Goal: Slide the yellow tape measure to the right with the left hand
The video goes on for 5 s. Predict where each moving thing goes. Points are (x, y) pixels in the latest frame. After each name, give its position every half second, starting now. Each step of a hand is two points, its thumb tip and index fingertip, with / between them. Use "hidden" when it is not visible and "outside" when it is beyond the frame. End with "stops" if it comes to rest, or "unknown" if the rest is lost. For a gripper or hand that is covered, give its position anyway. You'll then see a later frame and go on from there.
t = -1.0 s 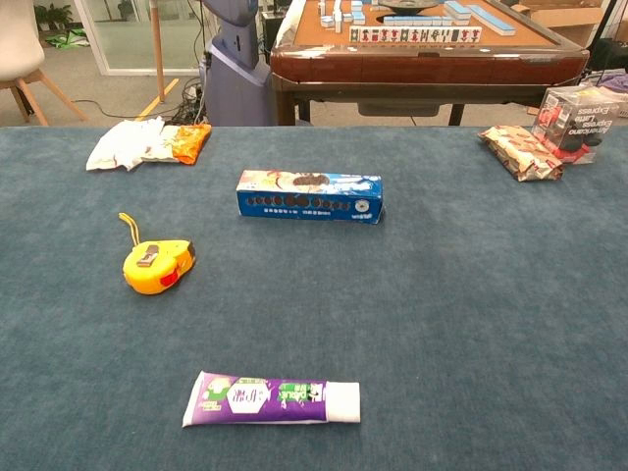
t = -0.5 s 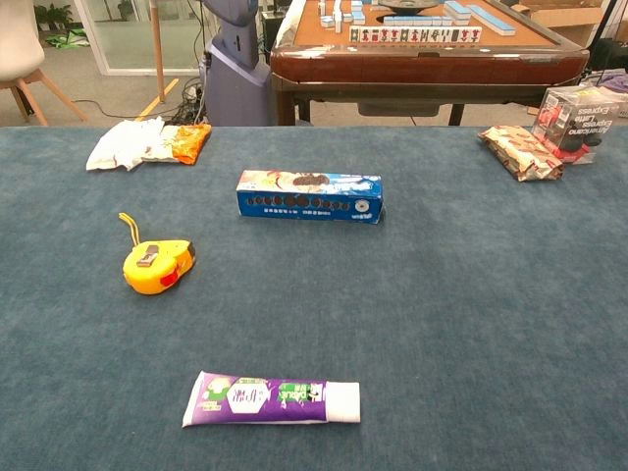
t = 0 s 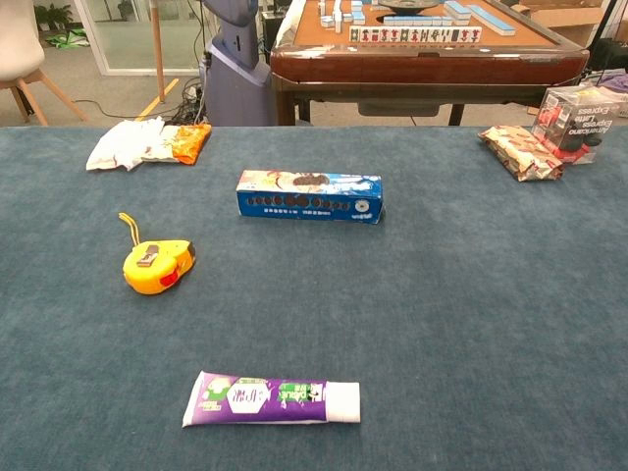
yellow tape measure: (158, 266) (158, 266) (158, 266) (158, 266) (158, 266) (158, 266) (161, 266) (178, 269) (197, 271) (213, 273) (230, 275)
five-fingered robot hand: outside (0, 249)/(15, 211) (7, 268)/(42, 230) (22, 277)/(65, 244) (50, 286)/(93, 254) (72, 290)/(116, 252) (92, 292)/(137, 252) (113, 300)/(158, 259) (131, 302)/(178, 261) (149, 303)/(196, 263) (167, 306)/(214, 266)

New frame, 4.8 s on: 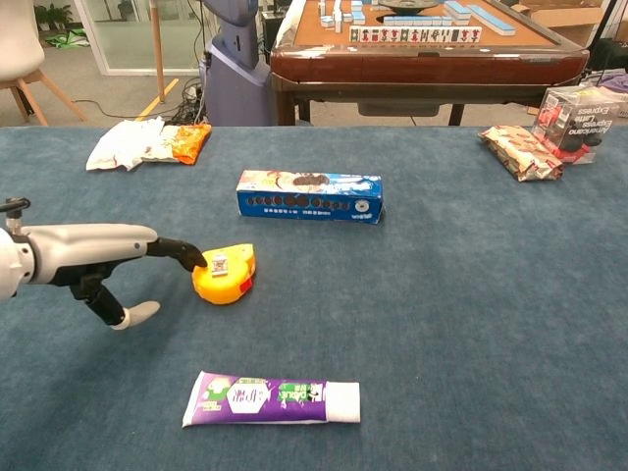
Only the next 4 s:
yellow tape measure: (224, 274) (240, 276) (260, 277) (279, 278) (292, 279) stops
five-fingered robot hand: (160, 305)/(207, 265) (177, 308)/(224, 268) (197, 306)/(244, 265) (215, 309)/(262, 268) (226, 309)/(275, 267) (182, 272)/(232, 231) (81, 216)/(130, 168) outside outside

